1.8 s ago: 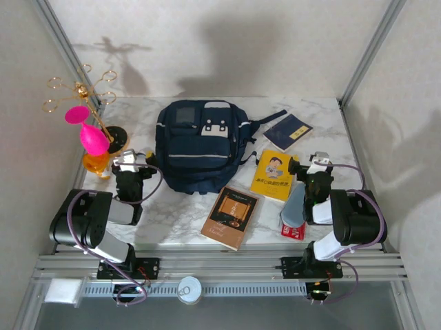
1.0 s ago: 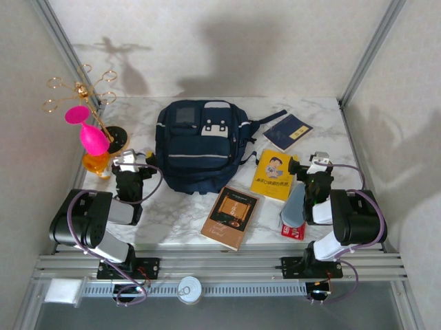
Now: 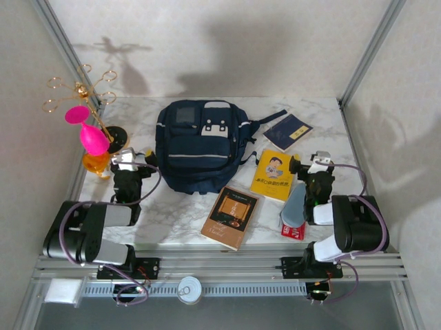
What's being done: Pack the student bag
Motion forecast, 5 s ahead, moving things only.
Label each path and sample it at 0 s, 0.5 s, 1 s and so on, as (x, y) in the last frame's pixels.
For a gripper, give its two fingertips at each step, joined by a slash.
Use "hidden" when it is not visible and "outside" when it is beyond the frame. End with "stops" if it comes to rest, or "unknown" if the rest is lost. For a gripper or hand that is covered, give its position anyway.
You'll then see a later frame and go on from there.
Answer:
navy blue backpack: (203, 145) (203, 145) (203, 145) (203, 145) (203, 143) (194, 139) (188, 137) stops
robot's left gripper: (123, 156)/(148, 151) (117, 147)/(137, 136) (140, 166)/(155, 151) (188, 183)/(202, 170) (214, 174)/(227, 160) (181, 169)/(193, 152) (182, 179)/(192, 161) (190, 185)/(197, 164) (194, 171)/(196, 166) (194, 163)/(194, 162) (188, 170)/(188, 169)
robot's right gripper: (298, 155)/(322, 159) (307, 139)/(327, 151) (278, 154)/(294, 165) (247, 167)/(264, 176) (251, 165)/(268, 175) (251, 165)/(270, 174) (250, 163)/(269, 172) (249, 164)/(267, 172) (248, 165)/(267, 173) (245, 158)/(261, 170) (230, 144)/(243, 159)

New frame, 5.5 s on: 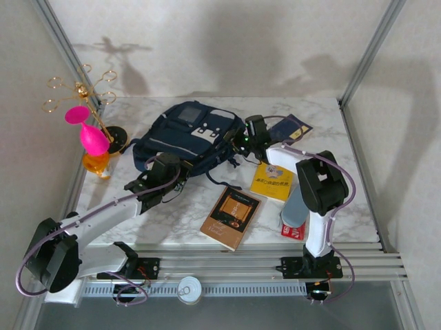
navy blue backpack: (189, 140) (217, 140) (228, 145) (230, 143) (231, 141) (226, 140) (223, 141) (223, 142) (221, 143) (220, 141) (211, 142)
robot's left gripper: (189, 168)/(189, 167) (197, 168)/(198, 168) (197, 175)/(205, 169) (200, 187)/(214, 186) (185, 160)/(205, 156) (179, 164)/(199, 163) (213, 185)/(230, 190) (225, 174)/(233, 176) (228, 174)/(228, 174) (213, 183)/(213, 183) (211, 182)/(211, 182)
robot's right gripper: (226, 139)/(230, 143) (247, 138)/(248, 138) (256, 159)/(257, 159) (251, 158)/(252, 159) (254, 157)/(255, 157) (250, 158)/(250, 158) (250, 156)/(250, 157) (250, 155)/(250, 156) (251, 155)/(251, 156) (258, 147)/(258, 148) (242, 134)/(246, 139)

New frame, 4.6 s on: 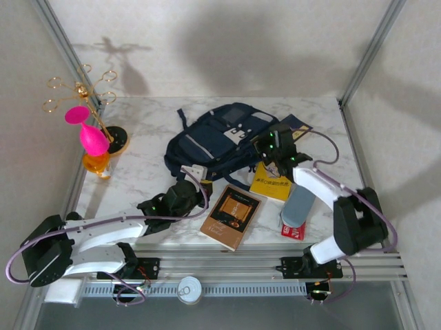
navy blue backpack: (219, 141) (209, 142) (209, 143) (209, 143) (212, 141) (217, 140) (214, 141) (203, 141) (201, 140) (203, 140) (206, 139)
robot's left gripper: (211, 183)/(211, 183) (212, 181)/(212, 181) (217, 182)/(217, 182) (217, 182)/(217, 182) (202, 181)/(202, 181) (199, 181)/(199, 181) (202, 182)/(202, 182) (194, 178)/(194, 178) (186, 184)/(186, 184) (193, 182)/(193, 182) (194, 182)/(194, 182)
robot's right gripper: (253, 142)/(253, 143) (243, 131)/(250, 139) (238, 162)/(251, 177) (226, 163)/(229, 168) (239, 152)/(240, 153) (239, 149)/(253, 159) (220, 166)/(232, 183) (208, 162)/(208, 163) (229, 155)/(230, 156) (234, 158)/(248, 169) (208, 167)/(219, 183)

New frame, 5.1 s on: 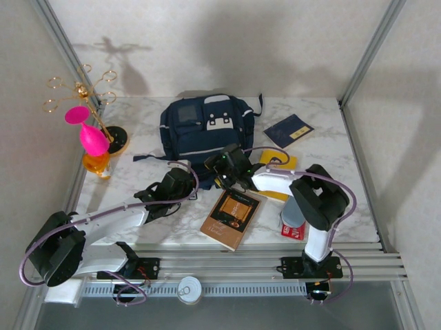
navy blue backpack: (207, 139) (201, 138) (202, 139) (201, 138) (202, 133) (210, 128) (210, 126) (210, 125) (208, 124) (197, 131) (199, 135)
robot's left gripper: (194, 182)/(194, 182) (182, 175)/(182, 175) (156, 167)/(156, 167) (155, 159)/(155, 159) (160, 169)/(168, 166) (172, 159)/(182, 160) (179, 154)/(183, 155) (178, 149)/(178, 149) (169, 148)/(169, 148) (165, 155)/(172, 152) (193, 191)/(206, 189)
robot's right gripper: (207, 166)/(216, 178) (211, 166)/(211, 166) (225, 161)/(226, 162) (223, 162)/(224, 163) (230, 146)/(231, 147) (238, 136)/(238, 137) (238, 135)/(239, 136) (238, 130)/(239, 131) (234, 128)/(235, 129) (214, 152)/(218, 156) (240, 170)/(257, 177)

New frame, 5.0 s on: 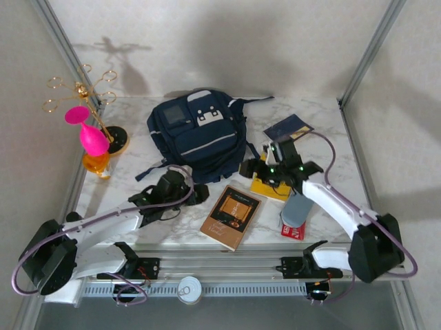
brown and black book: (231, 217) (228, 217) (225, 215) (225, 213) (225, 212) (225, 211) (228, 204) (234, 188) (230, 173) (229, 169) (231, 169)
robot's left gripper: (193, 192)/(206, 190) (205, 211)/(219, 211) (202, 212)/(215, 210) (204, 215)/(215, 214) (204, 215)/(215, 214) (204, 215)/(215, 214) (204, 214)/(217, 212) (198, 188)/(213, 183) (209, 183)/(221, 180) (214, 175)/(220, 174) (218, 175)/(220, 174)
robot's right gripper: (241, 172)/(258, 178) (241, 202)/(256, 212) (232, 184)/(248, 192) (230, 213)/(246, 219) (228, 209)/(242, 214) (234, 211)/(240, 212) (238, 208)/(239, 208) (248, 185)/(249, 185) (245, 173)/(245, 173) (246, 171)/(246, 171) (246, 170)/(250, 173)

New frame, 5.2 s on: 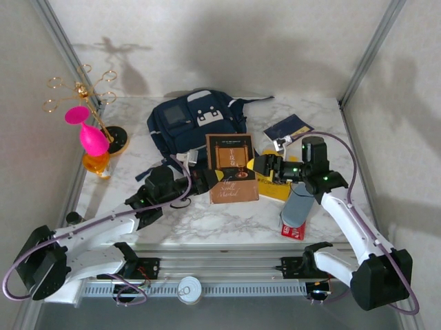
brown and black book: (232, 168) (239, 157) (242, 154) (244, 154) (275, 148) (276, 150) (276, 152) (276, 152) (258, 157) (233, 153) (216, 143)
robot's left gripper: (221, 174)/(222, 173) (230, 161)/(231, 161) (228, 161)/(229, 161) (226, 161)/(231, 160) (214, 154)/(228, 159) (215, 153)/(225, 157) (218, 155)/(226, 159) (223, 155)/(223, 155) (218, 135)/(218, 135) (214, 128)/(214, 128) (206, 124)/(206, 124)
robot's right gripper: (248, 166)/(256, 172) (250, 168)/(253, 174) (255, 166)/(255, 169) (257, 166)/(258, 167) (283, 158)/(283, 160) (284, 160)/(285, 162) (284, 161)/(285, 162) (284, 161)/(285, 163) (277, 163)/(278, 164) (240, 156)/(241, 157) (211, 141)/(213, 142)

